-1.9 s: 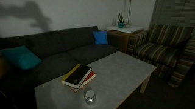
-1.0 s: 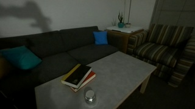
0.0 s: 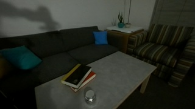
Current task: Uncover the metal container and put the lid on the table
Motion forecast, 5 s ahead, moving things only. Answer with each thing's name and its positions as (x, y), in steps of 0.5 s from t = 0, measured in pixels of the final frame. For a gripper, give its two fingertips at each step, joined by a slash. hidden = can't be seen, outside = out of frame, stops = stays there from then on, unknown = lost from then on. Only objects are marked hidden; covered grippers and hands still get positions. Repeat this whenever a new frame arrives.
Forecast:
gripper: outside outside outside/(26, 4) (54, 43)/(40, 42) (59, 72)/(44, 66) (61, 71)/(46, 66) (72, 84)/(57, 78) (75, 102)/(62, 94) (78, 100)/(65, 93) (83, 99)/(71, 93) (85, 99)/(73, 93)

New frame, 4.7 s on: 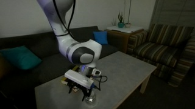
shiny metal lid: (90, 95) (90, 95) (90, 95) (90, 95) (90, 95) (90, 95) (90, 95) (90, 95) (90, 95) (89, 93) (87, 92)
gripper: (83, 99)/(71, 93) (86, 98)/(74, 92) (91, 101)/(80, 95) (94, 100)/(84, 94) (96, 100)/(86, 94) (95, 101)/(87, 94) (95, 99)/(86, 92) (95, 98)/(86, 92) (94, 97)/(88, 93) (93, 94)/(86, 90) (92, 92)/(85, 88)

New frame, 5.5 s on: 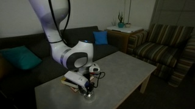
shiny metal lid: (84, 91) (87, 94) (90, 98) (92, 102) (93, 103) (94, 102) (96, 101) (98, 100) (97, 100) (96, 101) (95, 105)
small round shiny container: (89, 97) (89, 97) (89, 97) (89, 97) (90, 97) (93, 99) (93, 97) (93, 95) hidden hidden hidden
gripper: (88, 93)/(81, 90) (85, 104)/(78, 99) (93, 106)/(86, 99) (95, 106)/(88, 99) (95, 107)/(90, 100) (97, 107)/(93, 99) (99, 107)/(94, 100) (102, 103)/(94, 99) (102, 102)/(93, 99) (101, 102)/(92, 99) (100, 108)/(91, 105)

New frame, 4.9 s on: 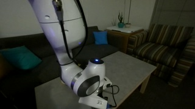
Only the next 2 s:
gripper: (100, 107)/(92, 105) (99, 107)/(90, 103) (99, 108)/(91, 103) outside/(93, 104) outside/(93, 105)

